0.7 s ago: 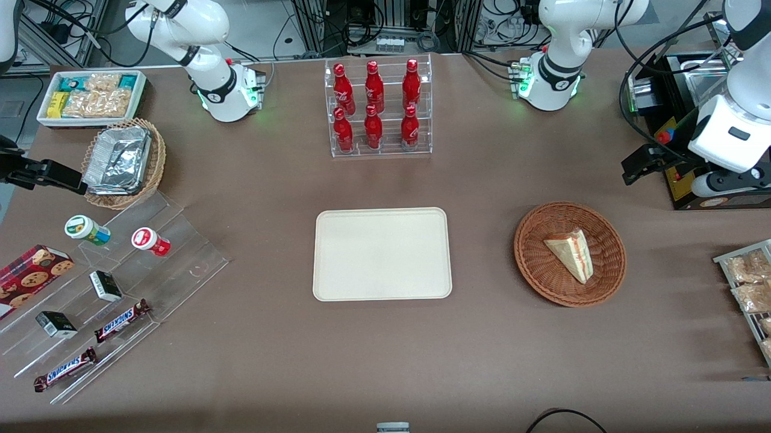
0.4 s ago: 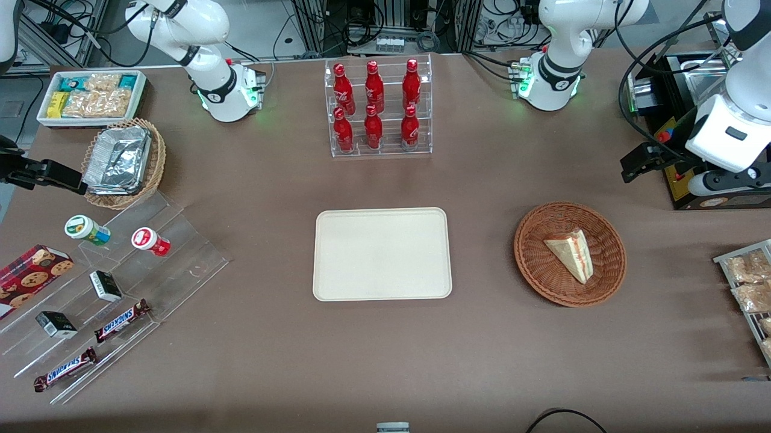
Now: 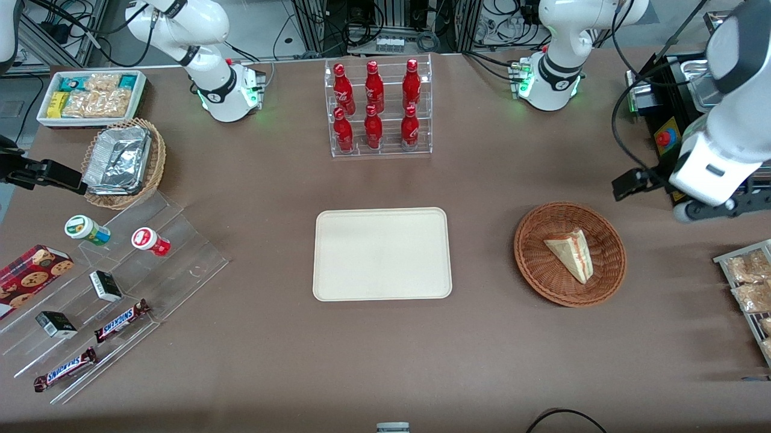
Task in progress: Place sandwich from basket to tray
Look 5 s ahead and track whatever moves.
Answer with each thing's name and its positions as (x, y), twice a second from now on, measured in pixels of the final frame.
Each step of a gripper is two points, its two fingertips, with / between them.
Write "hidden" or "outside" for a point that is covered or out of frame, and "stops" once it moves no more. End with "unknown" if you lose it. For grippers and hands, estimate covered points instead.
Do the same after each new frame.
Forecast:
triangular sandwich: (572, 254) (572, 254) (572, 254) (572, 254) (572, 254) (573, 252) (562, 243) (513, 230) (453, 231) (415, 247) (410, 256)
gripper: (617, 196)/(664, 188) (603, 226)/(641, 214) (584, 251)/(614, 233) (570, 250)/(597, 233) (564, 251)/(589, 234) (565, 251)/(577, 243) (571, 232)/(577, 228) (508, 213)/(514, 211) (446, 210)/(453, 210) (411, 232)/(417, 232) (408, 244)/(414, 244)

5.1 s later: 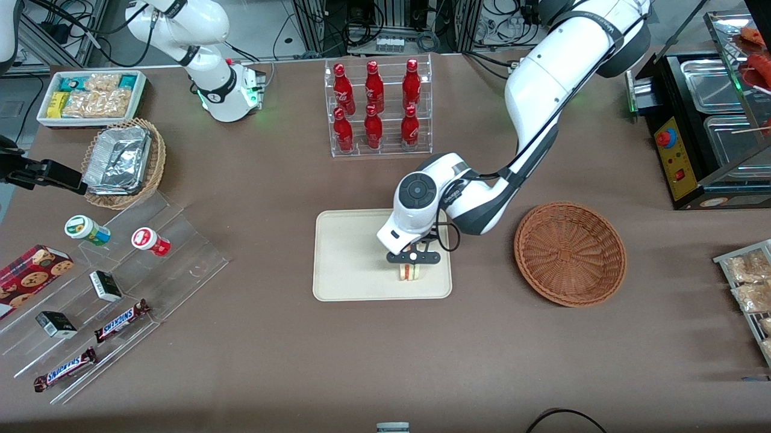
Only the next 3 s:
gripper: (408, 244)/(414, 244) (405, 243)/(412, 243) (391, 243)/(419, 244) (393, 246)/(428, 246) (447, 268)/(486, 259) (530, 254)/(571, 241) (576, 216)/(622, 204)

